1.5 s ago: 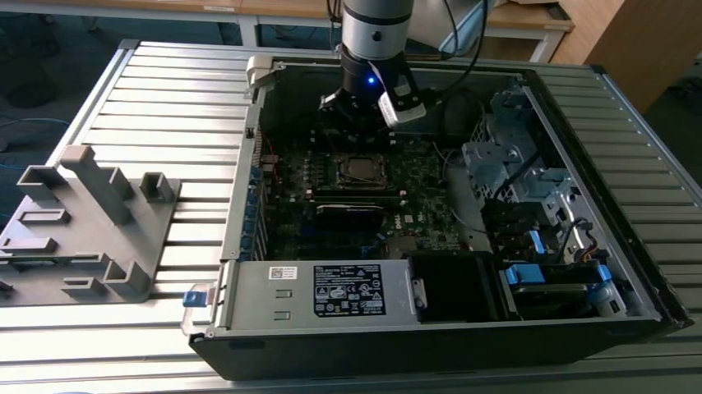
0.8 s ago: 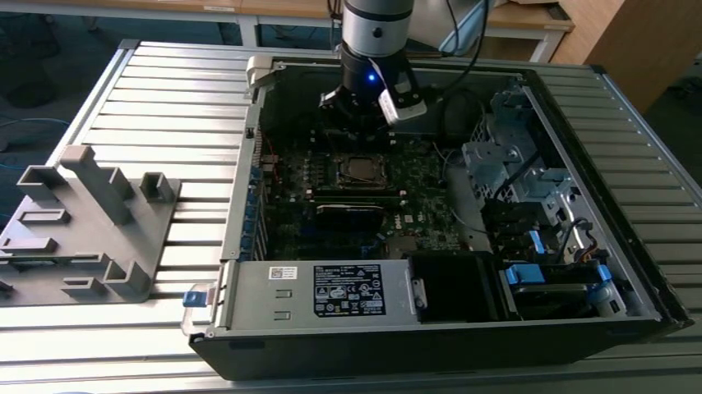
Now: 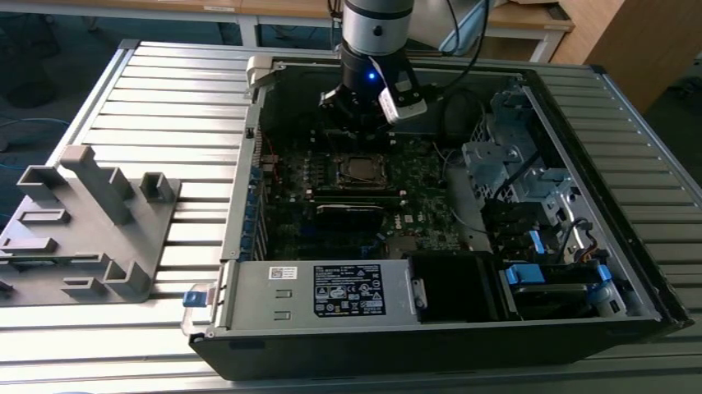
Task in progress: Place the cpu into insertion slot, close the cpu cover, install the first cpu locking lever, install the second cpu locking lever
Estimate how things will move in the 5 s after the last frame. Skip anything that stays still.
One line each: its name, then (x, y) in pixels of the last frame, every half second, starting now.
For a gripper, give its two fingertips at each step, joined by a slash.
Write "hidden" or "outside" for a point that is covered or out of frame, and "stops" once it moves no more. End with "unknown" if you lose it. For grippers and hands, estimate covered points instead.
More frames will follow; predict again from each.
gripper: (362, 150)/(362, 150) (360, 150)/(360, 150) (353, 150)/(353, 150) (349, 150)/(349, 150) (347, 150)/(347, 150) (347, 149)/(347, 149) (347, 149)/(347, 149) (344, 149)/(344, 149) (336, 149)/(336, 149) stops

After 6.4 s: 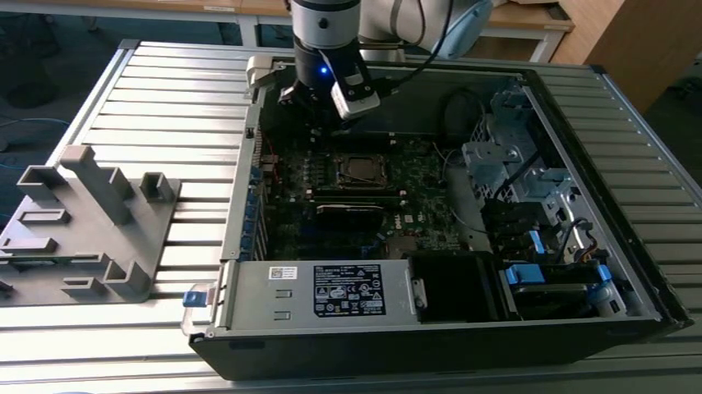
gripper: (330, 148)/(330, 148) (329, 148)/(329, 148) (324, 148)/(324, 148) (322, 143)/(322, 143) (322, 142)/(322, 142) (322, 138)/(322, 138) stops

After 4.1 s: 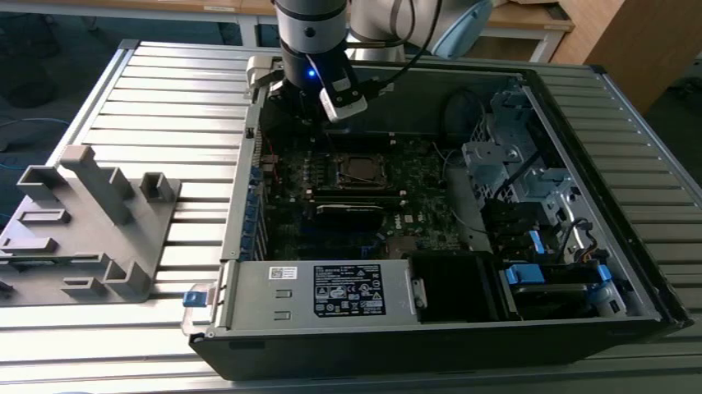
gripper: (321, 136)/(320, 136) (320, 136)/(320, 136) (319, 135)/(319, 135) (319, 133)/(319, 133) (319, 131)/(319, 131) (320, 130)/(320, 130) (320, 128)/(320, 128) (320, 127)/(320, 127) (322, 127)/(322, 127) (328, 127)/(328, 127) (335, 127)/(335, 127)

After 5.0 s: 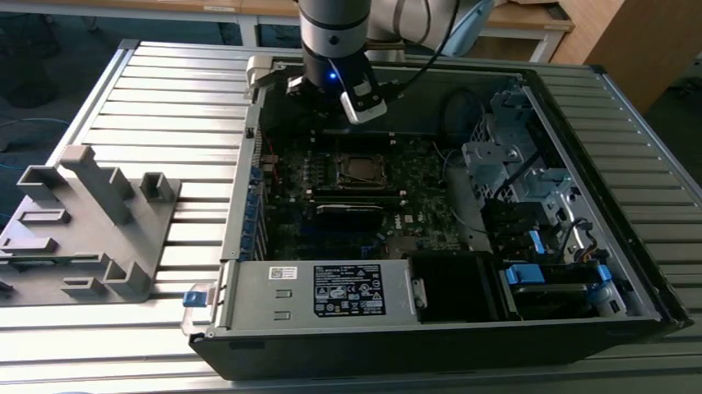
metal cpu locking lever: (339, 139) (349, 143) (354, 145) stops
gripper: (335, 127)/(335, 127) (338, 127)/(338, 127) (338, 127)/(338, 127) (338, 128)/(338, 128) (339, 131)/(339, 131) (341, 131)/(341, 131) (344, 132)/(344, 132) stops

